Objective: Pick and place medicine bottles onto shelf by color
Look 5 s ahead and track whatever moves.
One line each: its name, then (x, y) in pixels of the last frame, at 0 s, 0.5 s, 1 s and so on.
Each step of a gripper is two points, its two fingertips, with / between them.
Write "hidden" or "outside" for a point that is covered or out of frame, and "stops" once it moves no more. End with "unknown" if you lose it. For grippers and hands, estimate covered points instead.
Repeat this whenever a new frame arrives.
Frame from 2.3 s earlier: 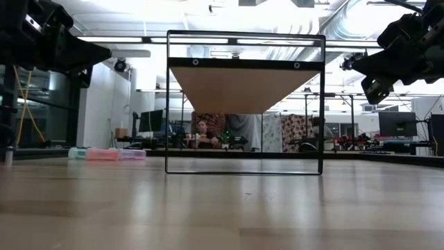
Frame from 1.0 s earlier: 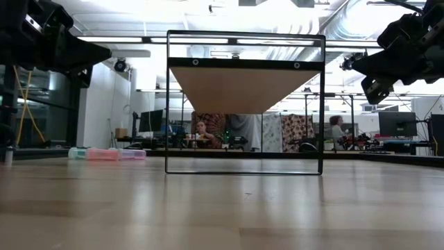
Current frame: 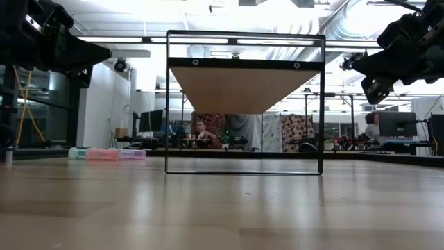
pink translucent pill box: (101, 154) (101, 154) (101, 154) (101, 154) (101, 154) (100, 154) (100, 154) (100, 154) (105, 151) (110, 143) (135, 97)
robot's left gripper: (111, 55)/(111, 54) (111, 55)/(111, 54) (115, 49)/(115, 49) (128, 34)/(130, 26) (109, 100)/(117, 98) (93, 135)/(98, 137) (109, 149)/(114, 153) (95, 156)/(97, 160) (101, 156)/(102, 158) (105, 144)/(106, 145) (132, 102)/(133, 102)

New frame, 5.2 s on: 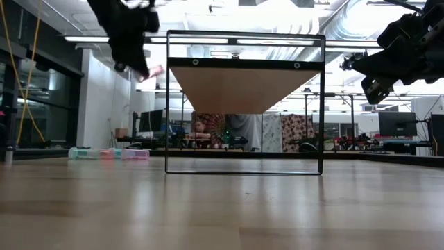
pink translucent pill box: (150, 74) (180, 34) (193, 53) (201, 49) (207, 58) (209, 58) (210, 57) (210, 57) (217, 56) (230, 39) (234, 9)
robot's left gripper: (149, 77)/(150, 75) (181, 41)/(182, 37) (190, 63)/(190, 60) (201, 56)/(202, 54) (206, 67)/(206, 66) (208, 64)/(209, 64) (208, 64)/(209, 64) (208, 64)/(209, 64) (207, 61)/(207, 60) (196, 43)/(198, 36) (199, 21)/(201, 7)
robot's right gripper: (353, 67)/(353, 67) (353, 67)/(353, 67) (344, 28)/(344, 28) (297, 25)/(296, 26) (234, 40)/(237, 47) (212, 47)/(214, 54) (213, 47)/(214, 53) (213, 49)/(214, 52) (219, 50)/(220, 52) (246, 45)/(246, 48) outside

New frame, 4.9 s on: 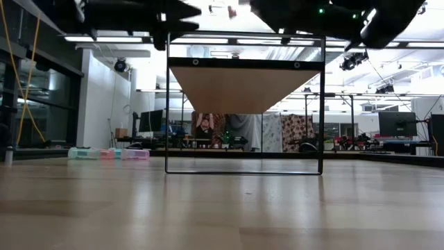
pink translucent pill box: (234, 9) hidden hidden hidden hidden hidden hidden (205, 14) hidden hidden hidden
robot's left gripper: (199, 25)/(201, 13) (203, 1)/outside outside outside outside outside outside (203, 5)/outside (214, 52)/(218, 51) (207, 81)/(210, 80) (209, 94)/(212, 93)
robot's right gripper: (251, 2)/(251, 7) outside outside outside outside outside outside (215, 13)/(218, 20) (268, 36)/(270, 40) stops

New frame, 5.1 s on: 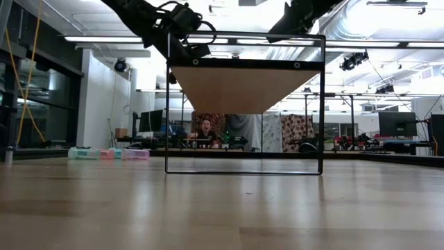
robot's left gripper: (207, 93)/(211, 94) (205, 96)/(210, 96) (204, 93)/(212, 93) (200, 63)/(209, 60) (190, 20)/(193, 8) (172, 18)/(172, 4) (173, 14)/outside stops
robot's right gripper: (268, 38)/(270, 41) (268, 38)/(270, 41) (267, 37)/(270, 41) (267, 37)/(269, 40) (278, 50)/(280, 54) (367, 64)/(369, 74) (435, 66)/outside outside outside outside outside

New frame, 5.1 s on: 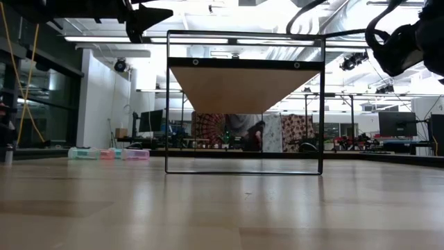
robot's left gripper: (173, 12)/outside (173, 12)/outside (173, 12)/outside (173, 11)/outside (173, 10)/outside (173, 13)/outside (173, 13)/outside (173, 13)/outside (173, 13)/outside (173, 20)/(172, 5) (173, 25)/(173, 10)
robot's right gripper: outside outside outside (370, 24)/(373, 29) (279, 57)/(282, 58) (265, 87)/(268, 87) (257, 85)/(261, 86) (256, 85)/(261, 86) (249, 84)/(255, 85) (260, 53)/(264, 56) (296, 36)/(299, 42)

